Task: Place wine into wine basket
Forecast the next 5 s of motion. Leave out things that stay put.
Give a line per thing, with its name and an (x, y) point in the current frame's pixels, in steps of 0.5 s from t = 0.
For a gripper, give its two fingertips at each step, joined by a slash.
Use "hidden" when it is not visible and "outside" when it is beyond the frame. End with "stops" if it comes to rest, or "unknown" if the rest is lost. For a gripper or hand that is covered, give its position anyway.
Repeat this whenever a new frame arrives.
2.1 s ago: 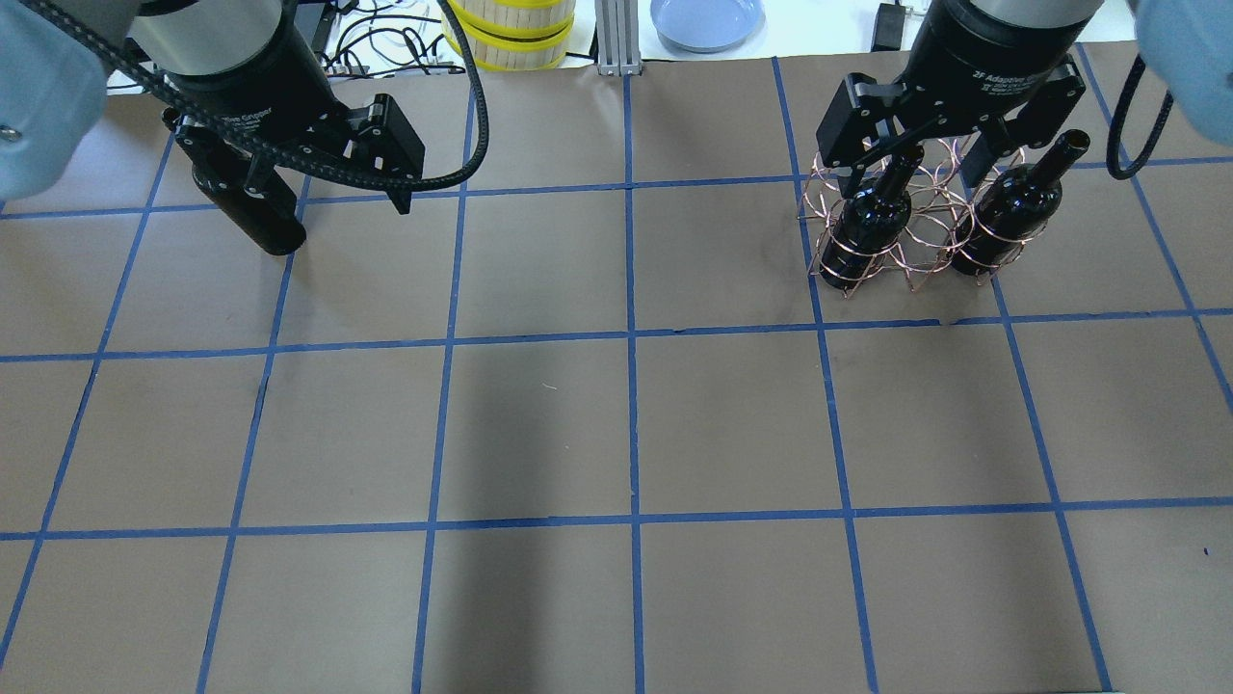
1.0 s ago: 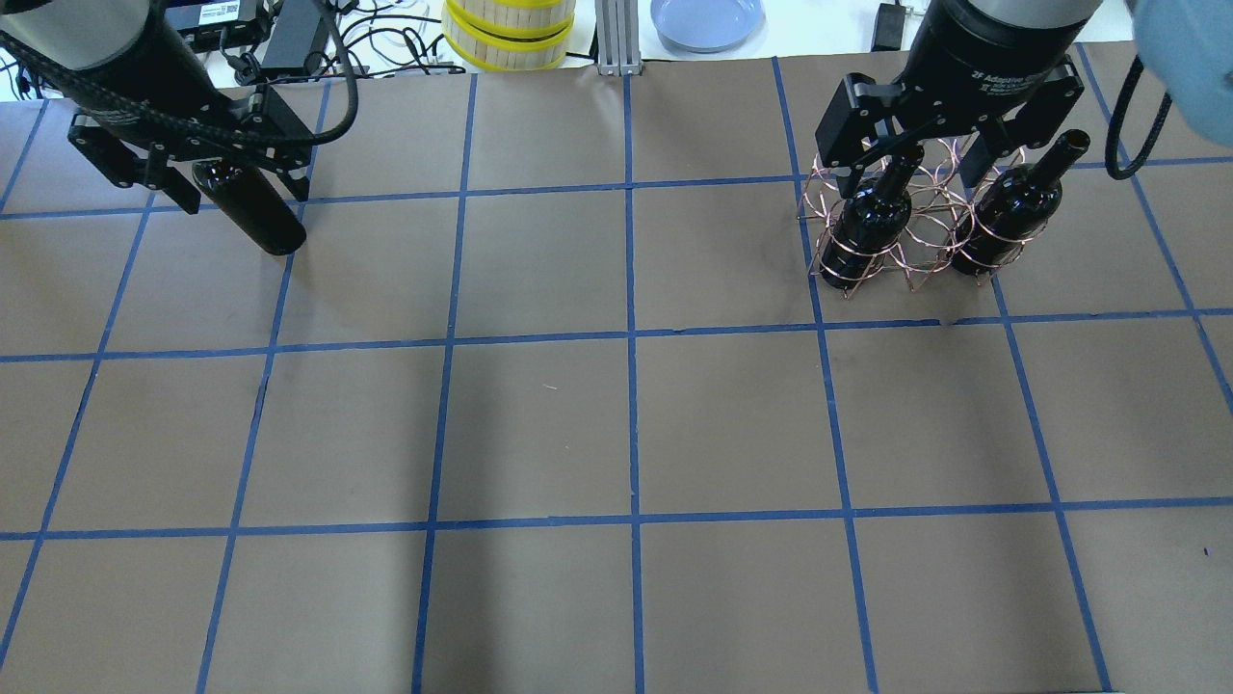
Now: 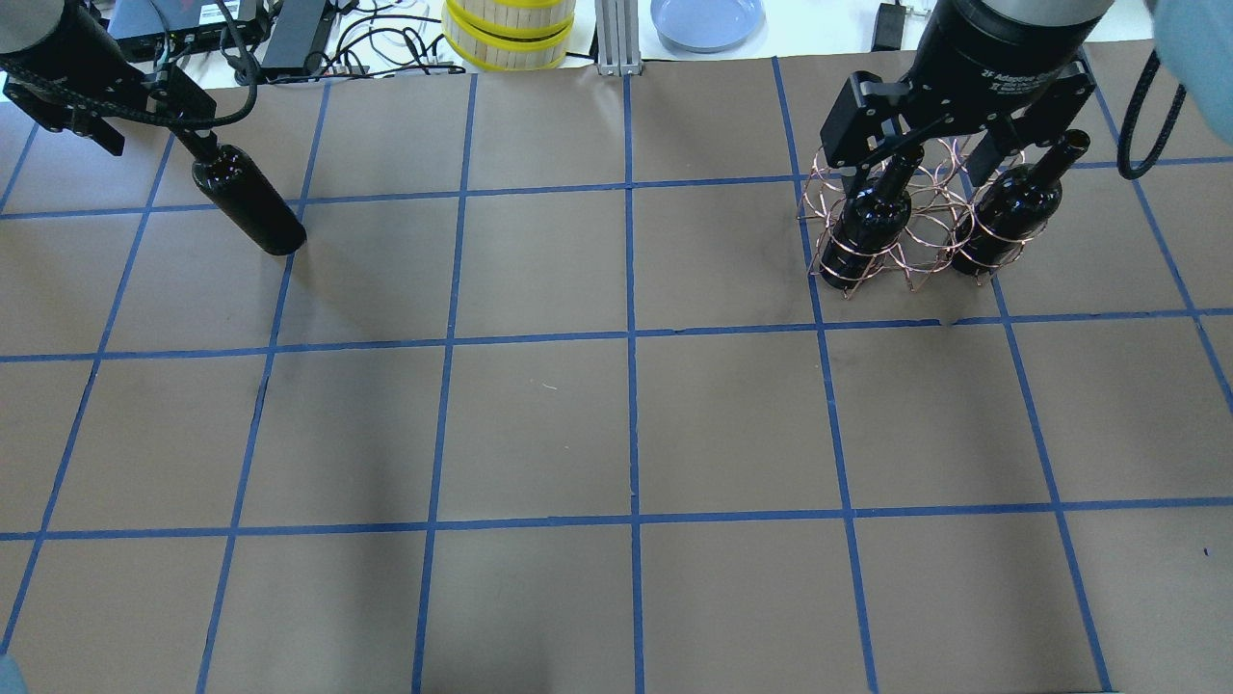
dark wine bottle: (247, 197) (247, 197) (247, 197) (247, 197) (247, 197) (247, 197) (247, 197) (247, 197) (247, 197) (251, 188) (314, 195)
robot's left gripper: (121, 148)/(207, 146) (119, 145)/(198, 151) (133, 144)/(208, 150) (141, 134)/(214, 140) (147, 134)/(216, 141) (156, 128)/(211, 134) (162, 127)/(215, 132) (171, 132)/(215, 136) (182, 135)/(210, 138) (181, 131)/(206, 132) (229, 119)/(257, 118)
robot's right gripper: (852, 186)/(967, 176) (863, 182)/(983, 170) (923, 223)/(1062, 207) (950, 253)/(1094, 235) (904, 232)/(1035, 222) (881, 178)/(1005, 174) (870, 164)/(990, 160) (875, 171)/(991, 166) (874, 180)/(988, 174) (857, 188)/(964, 182) (855, 182)/(961, 177)

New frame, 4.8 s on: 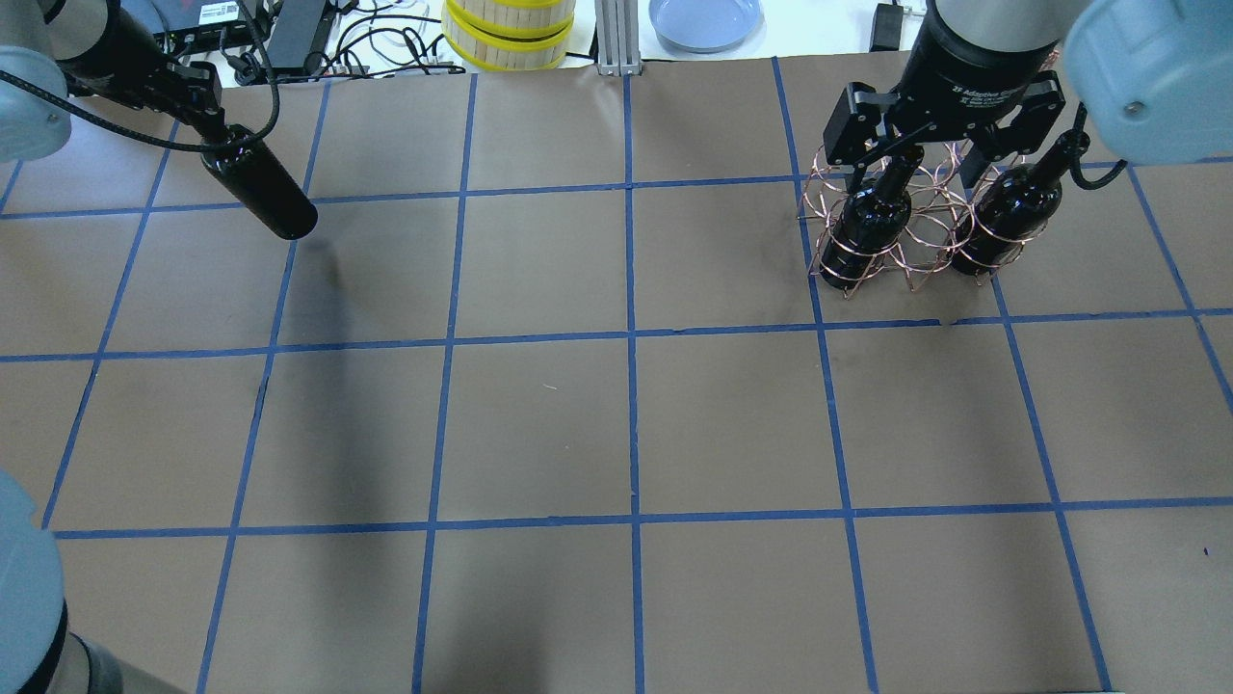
dark wine bottle: (256, 179) (398, 219) (545, 273) (591, 294) (597, 297) (594, 306) (598, 313) (605, 320) (600, 325) stops
robot's left gripper: (192, 118)/(219, 118) (332, 149)/(360, 147) (519, 218)/(549, 218) (569, 240)/(600, 241) (572, 245)/(603, 245) (567, 252)/(598, 251) (571, 258)/(600, 257) (578, 265)/(608, 264) (573, 270)/(603, 268) (574, 273)/(604, 271) (553, 271)/(623, 268)
robot's right gripper: (855, 183)/(961, 178) (862, 178)/(970, 172) (865, 177)/(976, 174) (848, 193)/(956, 186) (840, 198)/(945, 193) stops

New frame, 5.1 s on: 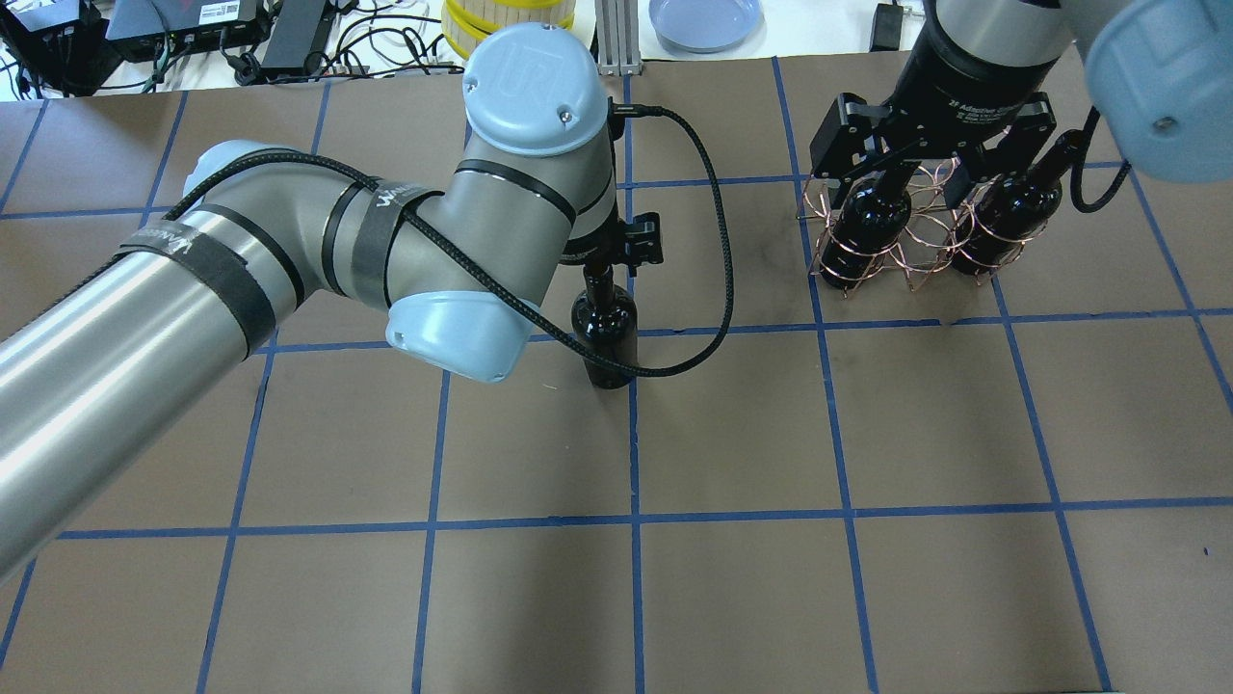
dark wine bottle: (605, 332) (605, 332) (605, 332) (605, 332) (605, 332) (605, 332) (605, 332) (605, 332) (609, 324) (642, 305) (767, 270)
robot's left gripper: (547, 266)/(627, 262) (486, 179)/(576, 167) (352, 187)/(446, 176) (304, 214)/(405, 202) (284, 211)/(387, 201) stops
robot's right gripper: (837, 198)/(943, 199) (826, 190)/(932, 194) (687, 186)/(788, 194) (582, 232)/(677, 238) (565, 265)/(652, 266) (568, 288)/(650, 286) (559, 288)/(642, 289) (569, 295)/(640, 295) (592, 288)/(621, 288) (608, 264)/(639, 265) (761, 220)/(797, 218)

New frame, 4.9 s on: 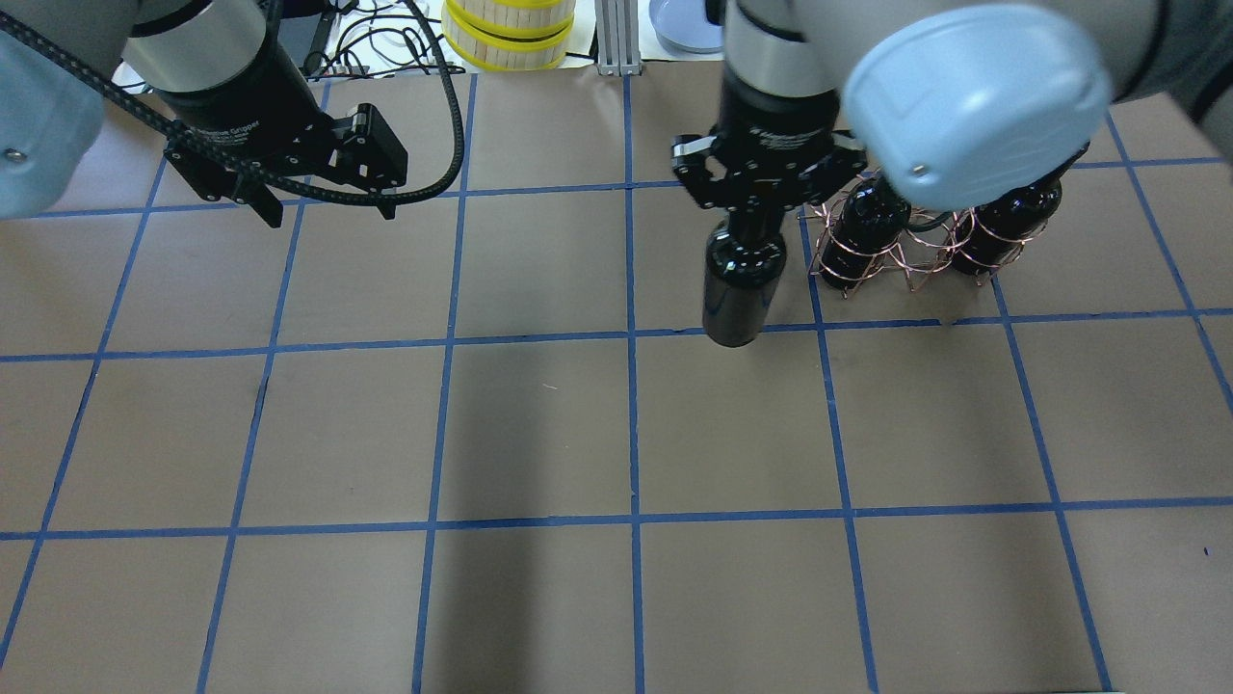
dark wine bottle: (744, 274) (932, 240) (1008, 193) (995, 154) (976, 159) (966, 167) (957, 179) (945, 201) (939, 214) stops
robot's right gripper: (734, 225)/(770, 224) (960, 182)/(1000, 177) (1053, 121)/(1093, 115) (1024, 77)/(1059, 73) (1001, 89)/(1034, 85) (988, 99)/(1019, 93) (976, 113)/(1006, 108) (961, 136)/(990, 132) (957, 147)/(986, 143) (950, 129)/(1014, 119) (989, 114)/(1094, 99)

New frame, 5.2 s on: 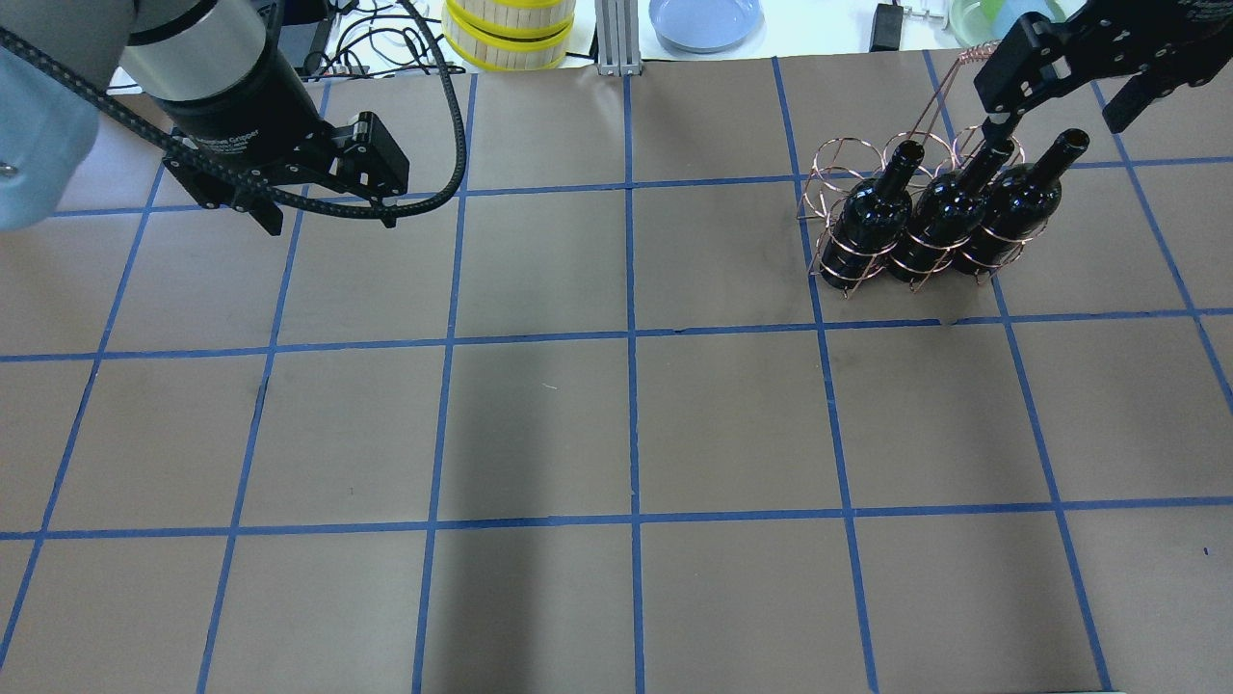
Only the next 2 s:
robot's right gripper: (988, 136)/(1101, 122) (829, 171)/(941, 164) (788, 176)/(895, 165) (799, 183)/(902, 163) (802, 185)/(905, 164)

